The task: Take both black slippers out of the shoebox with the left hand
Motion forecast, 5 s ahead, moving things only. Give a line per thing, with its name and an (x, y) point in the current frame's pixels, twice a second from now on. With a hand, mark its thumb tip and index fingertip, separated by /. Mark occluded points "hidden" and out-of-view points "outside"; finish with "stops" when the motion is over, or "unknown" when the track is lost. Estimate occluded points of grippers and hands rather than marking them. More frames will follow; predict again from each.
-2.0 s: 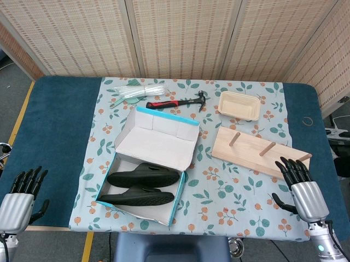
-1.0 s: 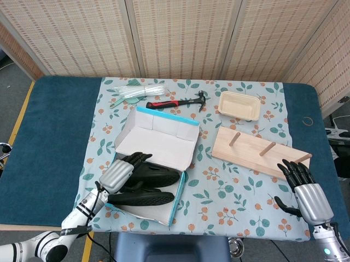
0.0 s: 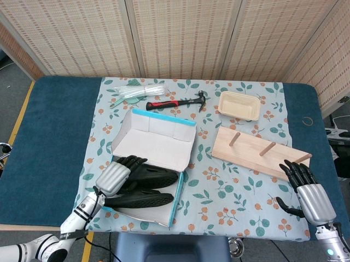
black slipper: (142, 177) (142, 177) (142, 177) (142, 176) (145, 168) (109, 144) (61, 132) (61, 141) (68, 151) (70, 157) (70, 157)
black slipper: (137, 199) (137, 199) (137, 199) (137, 198) (141, 192) (138, 191) stops
blue and white shoebox: (147, 166) (147, 166) (147, 166) (147, 166) (149, 161) (147, 159) stops
left robot hand: (136, 185)/(147, 160) (127, 187)/(136, 166) (126, 187)/(134, 169) (127, 186)/(130, 172) (128, 179)/(130, 168) (94, 165)/(94, 153) (52, 153)/(49, 141) (54, 159)/(50, 145) (62, 167)/(58, 143) (79, 177)/(76, 148) (113, 187)/(117, 156)
right robot hand: (277, 198)/(279, 164) (275, 199)/(277, 166) (275, 198)/(277, 165) (276, 198)/(278, 165) (275, 198)/(277, 165) (278, 198)/(280, 165) (277, 200)/(279, 167) (273, 203)/(274, 169) (275, 203)/(275, 169) (273, 205)/(273, 171) (271, 205)/(270, 171)

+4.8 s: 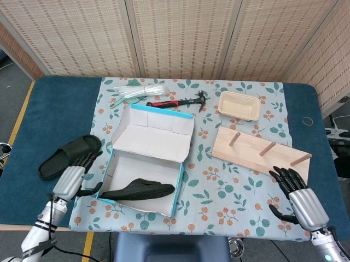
black slipper: (138, 191) (138, 191) (138, 191) (138, 191) (138, 192) (140, 185) (146, 177) (85, 154) (60, 163) (40, 172) (46, 185)
left robot hand: (102, 183)/(102, 152) (130, 193)/(139, 163) (131, 195)/(143, 164) (134, 198)/(145, 167) (134, 200)/(142, 175) (132, 193)/(141, 175) (136, 185)/(144, 168) (71, 170)/(72, 147) (50, 177)/(49, 158) (35, 185)/(30, 164) (44, 199)/(37, 169)

